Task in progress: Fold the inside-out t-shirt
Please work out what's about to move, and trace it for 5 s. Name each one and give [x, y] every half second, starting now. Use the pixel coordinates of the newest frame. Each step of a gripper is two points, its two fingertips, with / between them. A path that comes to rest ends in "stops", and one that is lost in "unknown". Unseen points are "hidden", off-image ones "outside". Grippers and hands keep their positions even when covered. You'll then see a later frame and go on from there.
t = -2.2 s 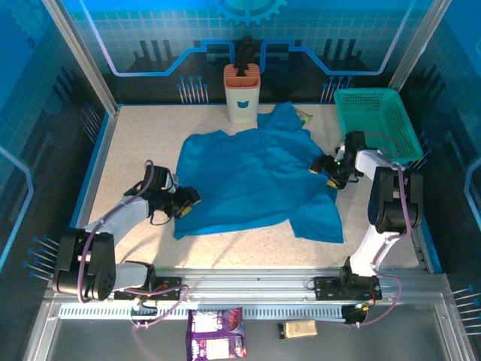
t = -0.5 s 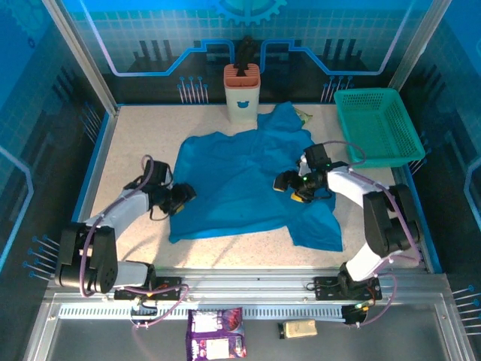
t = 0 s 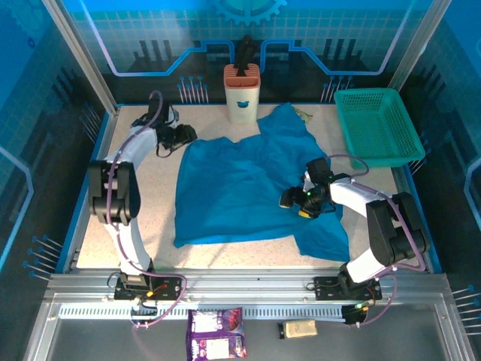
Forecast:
blue t-shirt: [263, 187] [264, 187] [264, 187] [265, 187] [265, 187] [265, 187] [264, 187] [259, 184] [259, 184] [257, 186] [250, 190]
robot's left gripper: [183, 144]/[194, 139] [193, 136]/[204, 134] [208, 143]/[208, 143] [210, 143]/[214, 144] [201, 133]/[210, 134] [201, 142]/[210, 146] [201, 140]/[201, 141] [175, 125]/[191, 127] [199, 165]/[207, 163] [188, 194]/[195, 189] [184, 186]/[192, 180]
robot's right gripper: [283, 206]/[299, 213] [287, 205]/[304, 212] [287, 203]/[304, 210] [288, 201]/[305, 209] [288, 202]/[305, 209] [289, 203]/[306, 210] [289, 203]/[306, 211] [289, 205]/[306, 212] [287, 173]/[302, 181] [294, 186]/[309, 196] [286, 160]/[301, 168]

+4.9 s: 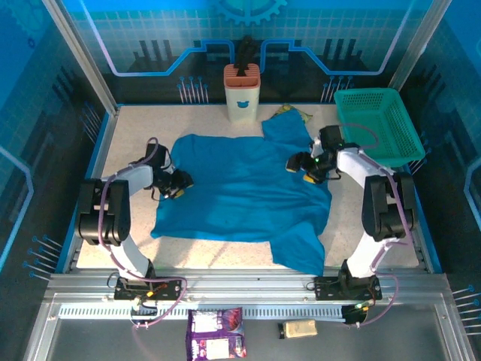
blue t-shirt: [250, 190] [250, 190] [254, 183] [253, 178] stops
robot's left gripper: [183, 191]/[191, 185] [192, 137]/[196, 134] [192, 137]/[195, 134] [192, 130]/[195, 127] [192, 119]/[196, 114] [204, 187]/[210, 182] [197, 204]/[203, 198] [177, 206]/[185, 200] [164, 233]/[170, 222] [163, 224]/[166, 220] [166, 222]/[166, 221]
robot's right gripper: [288, 170]/[303, 178] [281, 139]/[293, 148] [289, 126]/[298, 136] [289, 121]/[298, 132] [294, 114]/[306, 123] [291, 189]/[308, 197] [303, 207]/[322, 218] [306, 195]/[327, 205] [303, 196]/[324, 204] [303, 197]/[325, 205] [312, 222]/[330, 230]

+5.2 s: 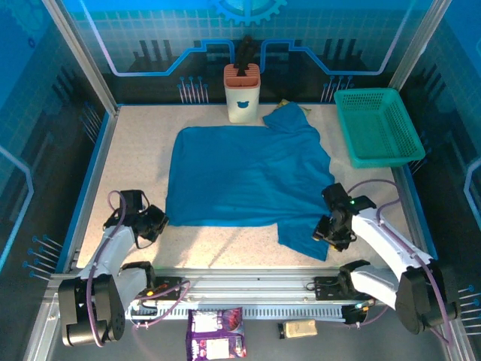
blue t-shirt: [255, 178] [255, 178] [256, 178] [256, 178] [255, 179] [254, 175] [254, 169] stops
robot's left gripper: [166, 222]/[166, 222] [167, 223]/[167, 223] [167, 224]/[167, 223] [165, 218]/[165, 217] [158, 216]/[158, 215] [158, 207]/[158, 207] [162, 189]/[162, 189] [165, 180]/[166, 178] [158, 180]/[163, 175] [166, 215]/[170, 212] [165, 211]/[169, 208]
robot's right gripper: [318, 238]/[330, 245] [318, 247]/[326, 256] [319, 253]/[325, 262] [326, 247]/[326, 247] [333, 237]/[333, 237] [322, 210]/[322, 210] [315, 176]/[315, 176] [312, 159]/[312, 159] [308, 156]/[320, 162] [316, 190]/[329, 196] [319, 195]/[331, 202]

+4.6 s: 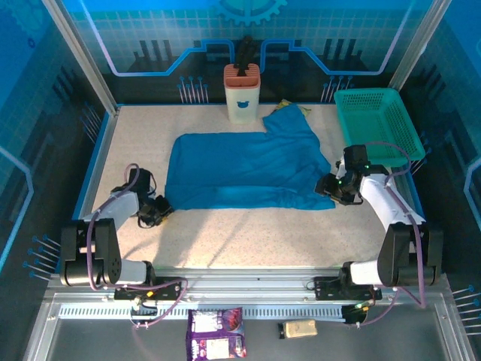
blue t-shirt: [253, 166] [253, 166] [254, 166] [255, 167] [256, 168] [256, 169] [257, 173] stops
robot's left gripper: [166, 218]/[171, 214] [166, 209]/[169, 207] [167, 206]/[167, 206] [160, 198]/[160, 197] [159, 206]/[164, 202] [186, 197]/[190, 195] [173, 209]/[176, 206] [195, 190]/[196, 189] [201, 194]/[202, 193] [198, 184]/[200, 182] [204, 188]/[206, 186]
robot's right gripper: [318, 191]/[331, 197] [321, 196]/[332, 204] [317, 198]/[327, 206] [326, 195]/[333, 207] [325, 197]/[333, 207] [310, 185]/[321, 192] [314, 209]/[326, 217] [295, 201]/[307, 206] [291, 202]/[301, 207] [283, 172]/[290, 177] [293, 178]/[306, 185]

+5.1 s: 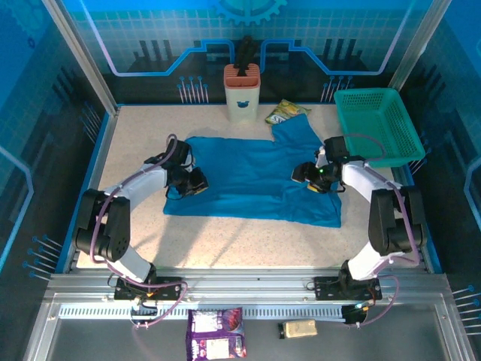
blue t-shirt: [259, 176] [259, 176] [259, 176] [256, 182] [255, 193] [252, 198] stops
robot's left gripper: [204, 189]/[206, 187] [203, 191]/[206, 189] [199, 193]/[201, 192] [190, 207]/[193, 205] [188, 218]/[191, 216] [184, 221]/[188, 218] [177, 166]/[183, 164] [176, 148]/[180, 148] [177, 156]/[182, 157] [177, 157]/[182, 159] [179, 159]/[185, 161]
robot's right gripper: [294, 179]/[307, 186] [291, 154]/[300, 163] [302, 178]/[313, 187] [302, 195]/[314, 203] [307, 212]/[321, 220] [308, 201]/[322, 208] [303, 165]/[316, 170] [301, 161]/[313, 165] [301, 161]/[313, 165] [300, 161]/[312, 165] [289, 162]/[301, 167]

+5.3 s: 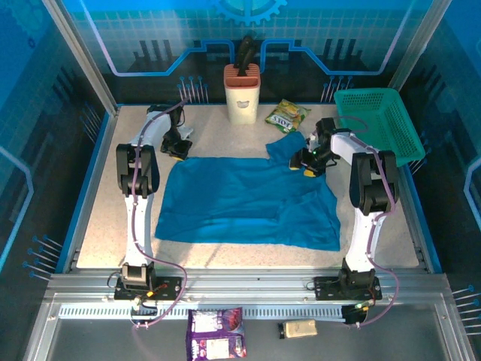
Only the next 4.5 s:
robot's left gripper: [182, 160]/[182, 160] [176, 152]/[176, 152] [164, 146]/[170, 147] [171, 148]/[179, 149] [173, 152]/[178, 153] [174, 152]/[179, 153] stops
robot's right gripper: [292, 169]/[304, 174] [293, 170]/[305, 175] [293, 170]/[305, 175] [293, 167]/[305, 172] [293, 141]/[306, 145] [294, 138]/[306, 139] [298, 138]/[303, 137] stops

